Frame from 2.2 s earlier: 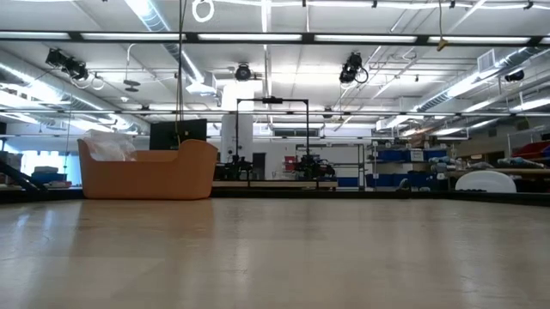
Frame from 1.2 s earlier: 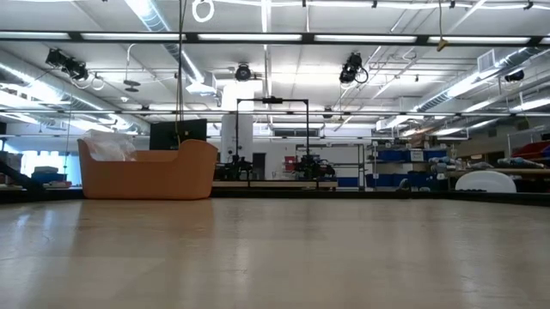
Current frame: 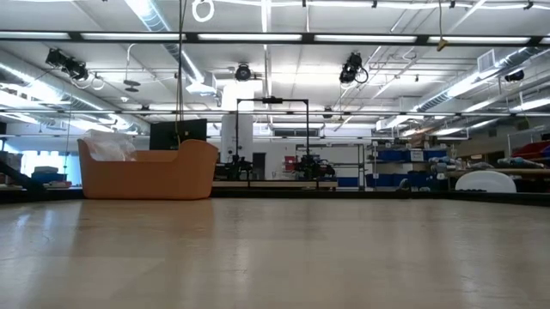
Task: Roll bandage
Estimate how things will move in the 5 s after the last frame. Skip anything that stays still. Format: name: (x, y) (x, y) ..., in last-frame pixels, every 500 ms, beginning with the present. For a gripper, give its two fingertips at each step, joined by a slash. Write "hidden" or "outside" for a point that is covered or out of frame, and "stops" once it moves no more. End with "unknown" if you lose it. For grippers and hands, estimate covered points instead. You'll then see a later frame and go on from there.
clear zipper bag: hidden hidden hidden (285, 5) (304, 32) (304, 62) (295, 71) (312, 58) (324, 55) (323, 59) (324, 61)
red bandage roll: hidden hidden hidden (308, 0) (309, 16) (288, 66) (270, 94) (288, 75) (302, 74) (307, 80) (309, 80)
robot's left gripper: outside outside outside outside outside (221, 21)/(221, 21) (222, 14)/(222, 14) outside outside outside outside

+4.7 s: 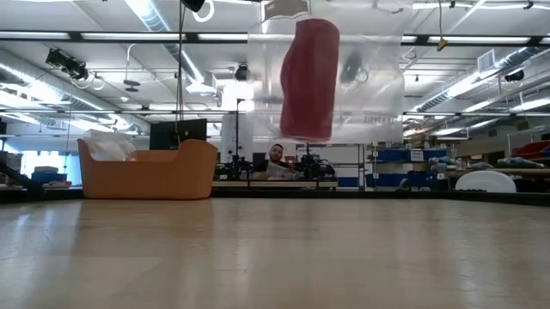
clear zipper bag: (325, 60) (324, 61) (322, 62) (322, 68) (323, 71) (329, 67) (327, 75) (323, 82) (321, 86) (322, 86) (314, 84)
red bandage roll: (310, 81) (309, 79) (307, 78) (303, 85) (302, 87) (309, 86) (305, 94) (300, 100) (295, 102) (295, 101) (290, 100)
robot's left gripper: outside outside outside outside outside (265, 1)/(265, 1) (263, 5)/(263, 5) (262, 9)/(262, 9) stops
robot's right gripper: outside outside outside (352, 9)/(352, 10) outside outside/(297, 2) outside/(301, 2) (326, 11)/(325, 14) (360, 21)/(359, 24) (396, 25)/(394, 28) (429, 33)/(425, 38)

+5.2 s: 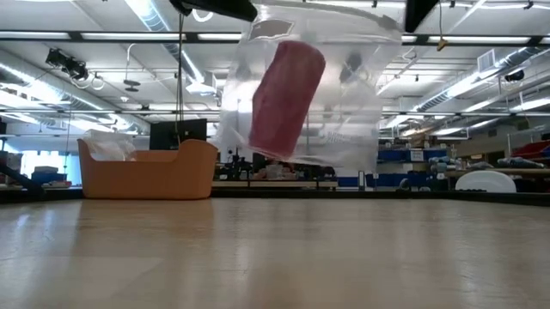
clear zipper bag: (308, 84) (264, 92) (171, 88) (69, 90) (104, 103) (89, 112) (90, 116) (90, 116) (90, 113) (107, 99) (193, 44)
red bandage roll: (286, 100) (250, 116) (146, 110) (36, 96) (79, 129) (54, 133) (57, 133) (57, 133) (57, 132) (77, 119) (177, 60)
orange plastic basket: (148, 170) (148, 170) (148, 170) (148, 170) (149, 170) (167, 170) (220, 168) (238, 167) (244, 165) stops
robot's left gripper: (256, 14)/(256, 14) (210, 16)/(210, 16) outside outside outside outside outside outside outside outside outside
robot's right gripper: (420, 23)/(412, 32) outside/(360, 5) (253, 57)/(265, 66) (198, 105)/(205, 104) (202, 146)/(206, 141) (207, 151)/(207, 151) (235, 145)/(234, 145) (284, 140)/(284, 140) (295, 133)/(294, 133) (298, 127)/(288, 127) (297, 32)/(292, 34)

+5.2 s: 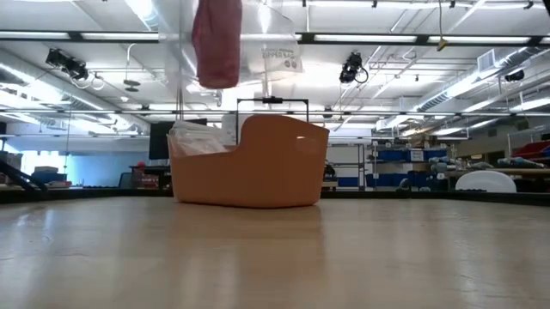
clear zipper bag: (227, 21) (232, 70) (294, 88) (266, 111) (259, 116) (256, 119) (256, 135) (249, 134) (251, 136) (256, 139) (261, 143)
red bandage roll: (217, 36) (227, 81) (296, 94) (257, 122) (252, 126) (253, 128) hidden (244, 143) hidden hidden hidden
robot's left gripper: outside (200, 22)/(200, 22) (250, 54)/(250, 54) (230, 68)/(230, 67) (228, 93)/(228, 93) (231, 76)/(231, 76) (229, 101)/(229, 101) (233, 77)/(233, 77) (272, 80)/(272, 80) (258, 98)/(258, 98) (241, 115)/(241, 115)

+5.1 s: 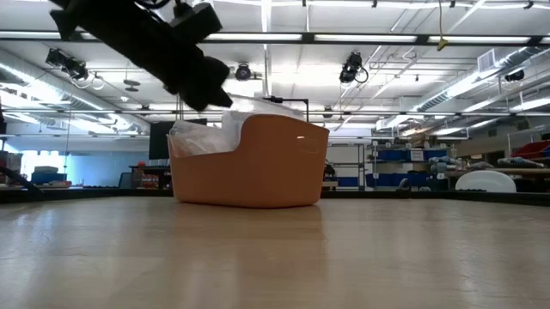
clear zipper bag: (262, 143) (264, 143) (265, 144) (265, 147) (263, 150) (260, 155) (257, 160) (255, 161) (254, 161) (247, 165) (249, 168)
robot's left gripper: (232, 105)/(233, 106) (207, 102)/(212, 106) (199, 56)/(204, 54) (191, 36)/(194, 29) (191, 38)/(193, 32) (191, 38)/(193, 32) (187, 55)/(189, 50) (184, 65)/(186, 63) (183, 73)/(183, 72) (167, 119)/(167, 119) (177, 121)/(177, 120)
robot's right gripper: outside outside (286, 27)/(284, 35) (282, 110)/(282, 113) (273, 110)/(273, 110) (257, 104)/(257, 104) (257, 123)/(256, 122) (253, 75)/(252, 76) (235, 105)/(235, 105) (276, 139)/(276, 139) (310, 128)/(310, 128)

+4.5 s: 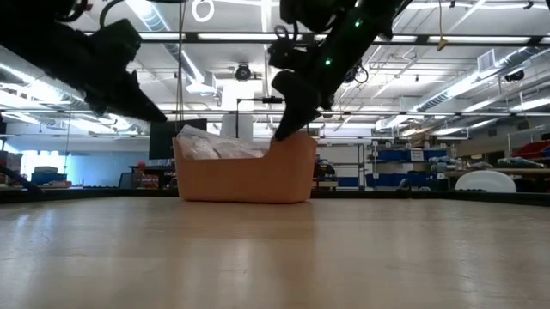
robot's left gripper: (167, 119)/(167, 119) (177, 121)/(177, 120) (167, 93)/(166, 93) (148, 85)/(148, 85) (130, 82)/(129, 82) (142, 81)/(142, 80) (148, 86)/(148, 86) stops
robot's right gripper: (276, 139)/(276, 139) (310, 128)/(310, 128) (396, 106)/(396, 106) (430, 92)/(430, 92) (463, 59)/(463, 59) (434, 77)/(434, 77) (424, 94)/(424, 94) (426, 85)/(426, 85) (421, 91)/(421, 91) stops

